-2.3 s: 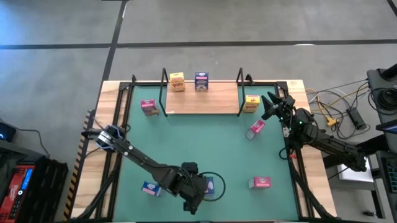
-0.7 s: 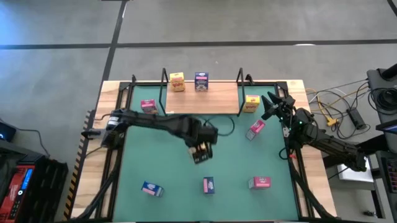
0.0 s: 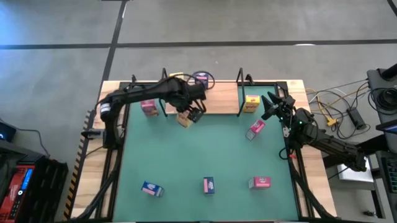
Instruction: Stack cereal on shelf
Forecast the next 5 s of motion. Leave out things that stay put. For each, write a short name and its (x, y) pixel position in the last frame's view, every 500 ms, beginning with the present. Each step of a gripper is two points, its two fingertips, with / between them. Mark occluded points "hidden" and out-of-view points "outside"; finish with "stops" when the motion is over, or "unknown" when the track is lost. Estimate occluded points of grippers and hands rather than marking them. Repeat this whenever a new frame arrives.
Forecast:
yellow cereal box: (185, 118) (183, 108) (180, 99) (178, 94) (178, 92) stops
robot's left gripper: (182, 107)/(192, 114) (176, 99)/(188, 102) (174, 94)/(186, 95) (172, 89)/(184, 89) (172, 87)/(184, 88) (172, 86)/(183, 86) (171, 85)/(183, 86) (170, 88)/(185, 88) (170, 92)/(185, 93) (169, 94)/(184, 95) (181, 106)/(194, 110)

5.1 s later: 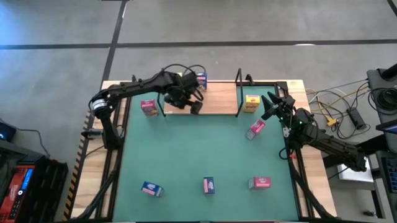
blue cereal box: (152, 189) (152, 189) (152, 189) (152, 189) (152, 189) (152, 189) hidden hidden hidden hidden (187, 160)
robot's left gripper: (185, 109)/(198, 114) (194, 126)/(202, 138) (198, 148)/(202, 165) (183, 157)/(191, 173) (153, 163)/(168, 173) (146, 175)/(161, 185) (145, 184)/(160, 193) (147, 186)/(161, 194) (152, 184)/(163, 191) (161, 171)/(171, 181) (174, 154)/(182, 164)

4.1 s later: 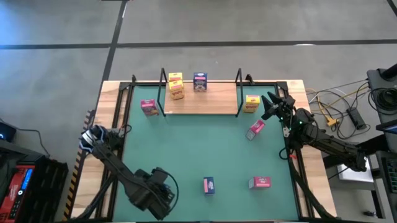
blue cereal box: hidden hidden (187, 160) (191, 149) (196, 137) (201, 125) (202, 113) (202, 107) (201, 103) (200, 100) (200, 96)
robot's left gripper: (154, 181)/(164, 190) (164, 168)/(173, 177) (176, 149)/(184, 159) (182, 138)/(190, 147) (187, 130)/(196, 138) (192, 118)/(202, 124) (193, 106)/(203, 112) (190, 98)/(200, 103) (190, 97)/(201, 101) stops

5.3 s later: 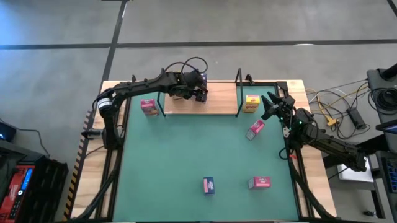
robot's left gripper: (189, 93)/(200, 96) (189, 91)/(200, 93) (191, 90)/(201, 92) (189, 89)/(200, 91) (189, 90)/(201, 92) (191, 89)/(203, 91) (191, 88)/(206, 90) (191, 90)/(206, 91) (191, 85)/(206, 85) (190, 83)/(206, 84) (181, 91)/(197, 94)

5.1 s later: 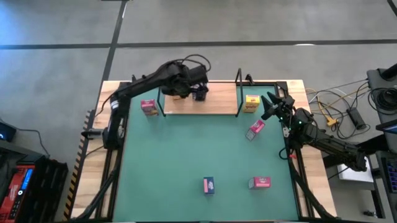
robot's left gripper: (180, 93)/(196, 97) (164, 117)/(180, 119) (170, 122)/(181, 129) (172, 118)/(177, 131) (167, 118)/(170, 133) (160, 112)/(163, 128) (161, 112)/(164, 128) (158, 107)/(164, 121) (148, 104)/(154, 117) (150, 107)/(155, 120) (151, 107)/(157, 120)

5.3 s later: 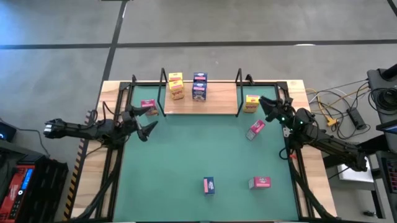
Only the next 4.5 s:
robot's right gripper: (257, 101)/(259, 99) (253, 103)/(256, 100) (258, 102)/(264, 100) (255, 105)/(261, 103) (259, 114)/(266, 111) (255, 118)/(261, 113) (253, 124)/(259, 120) (257, 129)/(257, 121) stops

